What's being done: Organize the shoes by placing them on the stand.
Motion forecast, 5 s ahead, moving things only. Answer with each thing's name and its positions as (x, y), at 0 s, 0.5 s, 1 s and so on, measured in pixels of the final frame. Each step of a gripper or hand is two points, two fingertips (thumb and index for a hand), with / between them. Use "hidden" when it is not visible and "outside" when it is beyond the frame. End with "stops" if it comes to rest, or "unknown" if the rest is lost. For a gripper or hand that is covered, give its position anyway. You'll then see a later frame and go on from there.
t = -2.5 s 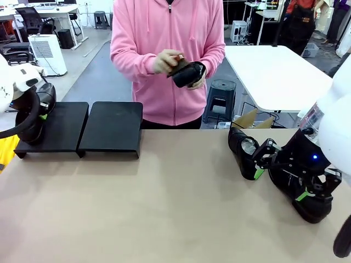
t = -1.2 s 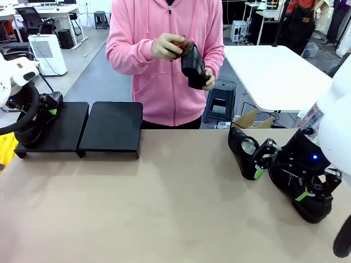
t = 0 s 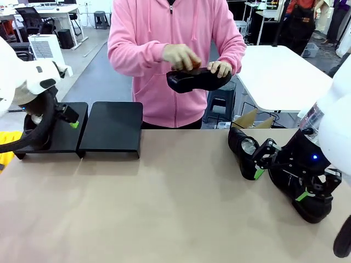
black leather shoe with paper stuffing: (198, 80) (197, 82) (195, 85) (194, 87) (192, 89) (191, 87) (186, 72) (179, 64) (174, 53) (180, 59) (181, 62)
brown wooden shoe brush: (188, 65) (190, 67) (191, 68) (191, 70) (189, 72) (181, 81) (170, 68) (169, 51) (161, 42) (172, 47) (165, 50)
hand on the left: (199, 60)/(191, 69) (201, 62)/(193, 70) (203, 63)/(195, 72) (202, 64)/(194, 73) (199, 65)/(189, 75) (192, 76)/(183, 83) (173, 62)/(171, 75) (172, 42)/(170, 54) (165, 32)/(161, 45) (175, 37)/(173, 48) (168, 38)/(166, 50)
hand on the right: (209, 67)/(212, 72) (209, 67)/(211, 73) (209, 67)/(211, 74) (208, 67)/(210, 75) (206, 67)/(211, 77) (204, 67)/(206, 75) (200, 72)/(197, 78) (186, 75)/(182, 79) (181, 65)/(177, 71) (196, 55)/(181, 77) (193, 61)/(169, 67)
robot's left gripper: (74, 124)/(50, 118) (72, 130)/(47, 125) (66, 137)/(41, 132) stops
robot's right gripper: (296, 198)/(259, 177) (296, 198)/(259, 177) (302, 181)/(264, 165) (291, 159)/(258, 151) (296, 158)/(261, 151) (269, 145)/(240, 140) (255, 144)/(229, 141) (253, 149)/(228, 148) (247, 151)/(224, 151) (244, 155)/(231, 155) (240, 155)/(239, 155)

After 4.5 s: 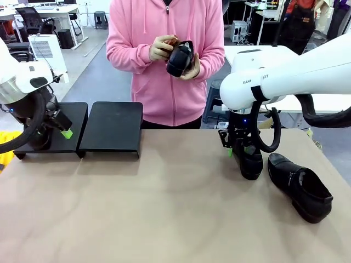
black leather shoe with paper stuffing: (246, 153) (246, 153) (242, 149) (227, 153) (190, 184) (182, 184) stops
black leather shoe with paper stuffing: (180, 59) (181, 62) (179, 67) (172, 70) (189, 71) (208, 75) (201, 73) hidden hidden hidden (208, 68)
brown wooden shoe brush: (172, 47) (165, 50) (165, 55) (162, 54) (175, 62) (184, 65) (186, 64) (184, 62) (186, 64) (191, 67) (192, 70)
hand on the left: (175, 37)/(173, 48) (168, 38)/(166, 50) (174, 48)/(167, 54) (171, 46)/(164, 54) (185, 53)/(180, 62) (191, 57)/(186, 66) (198, 55)/(190, 64) (193, 56)/(190, 64) (192, 57)/(192, 66) (195, 58)/(197, 69) (195, 60)/(197, 72)
hand on the right: (196, 55)/(181, 77) (193, 61)/(169, 67) (189, 57)/(169, 79) (186, 76)/(171, 82) (202, 64)/(186, 79) (204, 62)/(203, 79) (208, 64)/(202, 80) (210, 64)/(202, 80) (211, 64)/(199, 81) (211, 64)/(195, 82) (212, 65)/(193, 84)
robot's left gripper: (67, 136)/(42, 131) (67, 136)/(42, 131) (67, 136)/(43, 131) (67, 136)/(43, 131) (67, 136)/(43, 131) (67, 136)/(43, 131) (67, 136)/(43, 131) (67, 136)/(43, 131) (67, 136)/(43, 131) (67, 136)/(43, 131) (99, 152)/(72, 144)
robot's right gripper: (244, 155)/(231, 155) (240, 155)/(239, 155) (238, 152)/(237, 152) (219, 156)/(217, 156) (182, 189)/(181, 190) (176, 185)/(173, 185) (180, 180)/(162, 176) (193, 177)/(163, 171) (189, 177)/(160, 171) (189, 177)/(160, 171) (217, 162)/(185, 153)

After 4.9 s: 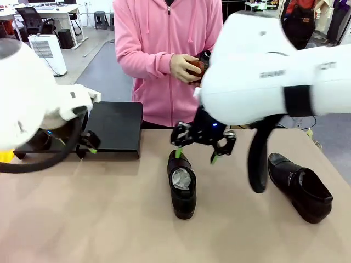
black leather shoe with paper stuffing: (182, 184) (182, 184) (182, 184) (182, 184) (182, 184) (182, 184) (182, 184) (182, 184) (181, 185) (180, 187) (163, 175)
black leather shoe with paper stuffing: (207, 67) (210, 72) (212, 78) (214, 83) (217, 84) (221, 84) (277, 124) (316, 165) (330, 182) stops
brown wooden shoe brush: (195, 70) (180, 74) (165, 78) (150, 83) (152, 85) (154, 88) (169, 92) (175, 95) stops
hand on the left: (198, 59)/(201, 71) (183, 64)/(184, 77) (168, 70)/(167, 82) (152, 75)/(151, 88) (154, 78)/(154, 90) (156, 80)/(156, 93) (172, 85)/(170, 99) (179, 88)/(175, 102) stops
hand on the right: (211, 65)/(192, 83) (214, 66)/(196, 86) (216, 67)/(200, 88) (219, 68)/(203, 90) (219, 68)/(206, 89) (218, 68)/(208, 88) (276, 108)/(268, 122) (308, 144)/(313, 149) (318, 159)/(329, 159) (319, 160)/(330, 159) (276, 136)/(288, 135)
robot's left gripper: (90, 149)/(65, 140) (122, 158)/(93, 155) (137, 167)/(108, 166) (155, 174)/(125, 174) (176, 180)/(147, 183) (182, 181)/(154, 185) (180, 181)/(152, 185) (178, 184)/(155, 186) (177, 188)/(169, 189) (173, 191)/(172, 191) (160, 185)/(158, 185)
robot's right gripper: (209, 163)/(177, 156) (246, 163)/(215, 149) (256, 163)/(226, 147) (268, 161)/(239, 143) (268, 162)/(239, 144) (270, 165)/(240, 149) (288, 191)/(250, 179) stops

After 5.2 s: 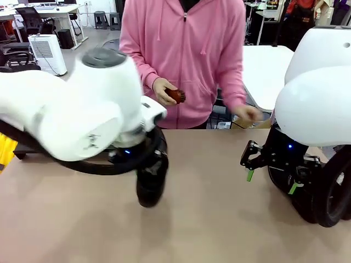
black leather shoe with paper stuffing: (152, 167) (101, 125) (98, 126) (88, 123) (68, 113) (65, 112) (63, 112) (65, 115) (66, 118) stops
brown wooden shoe brush: (174, 96) (156, 90) (158, 90) (162, 90) stops
hand on the left: (177, 89)/(175, 102) (158, 83)/(157, 96) (159, 84)/(159, 98) (160, 86)/(162, 100) (159, 89)/(163, 102) stops
hand on the right: (248, 120)/(260, 118) (199, 119)/(202, 123) (202, 122)/(205, 127) (209, 125)/(213, 130) stops
robot's left gripper: (140, 170)/(138, 170) (91, 133)/(89, 133) (88, 133)/(86, 133) (77, 131)/(75, 131) (53, 115)/(52, 115) (50, 115)/(49, 115) (51, 118)/(50, 118) (54, 120)/(52, 120) (55, 121)/(50, 121) (63, 116)/(45, 116) (63, 118)/(44, 117)

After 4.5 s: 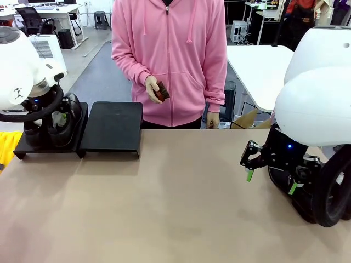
robot's left gripper: (63, 116)/(45, 116) (63, 118)/(44, 117) (63, 117)/(44, 116) (61, 93)/(39, 89) (101, 124)/(83, 116) (122, 158)/(108, 151) (128, 157)/(114, 153) stops
robot's right gripper: (288, 192)/(251, 179) (288, 192)/(251, 179) (288, 192)/(251, 179) (288, 192)/(251, 179) (288, 192)/(251, 179) (288, 192)/(251, 179) (306, 183)/(268, 177) (330, 168)/(298, 173) (327, 169)/(294, 173) (329, 172)/(298, 175) (345, 167)/(318, 172)

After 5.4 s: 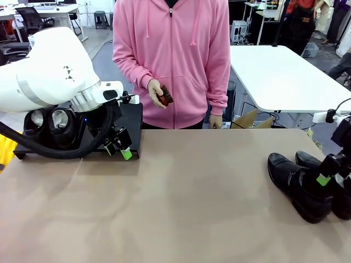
black leather shoe with buckle: (301, 187) (301, 187) (301, 187) (301, 187) (301, 187) (301, 187) (301, 187) (301, 187) (299, 186) (296, 183) (256, 169)
robot's right gripper: (341, 177)/(320, 182) (334, 181)/(318, 184) (335, 180)/(318, 184) (334, 181)/(318, 184) (333, 181)/(317, 184) (327, 180)/(311, 184) (323, 183)/(308, 187) (320, 187)/(310, 189) (316, 191)/(315, 191) (312, 184)/(311, 185) (273, 174)/(271, 174)

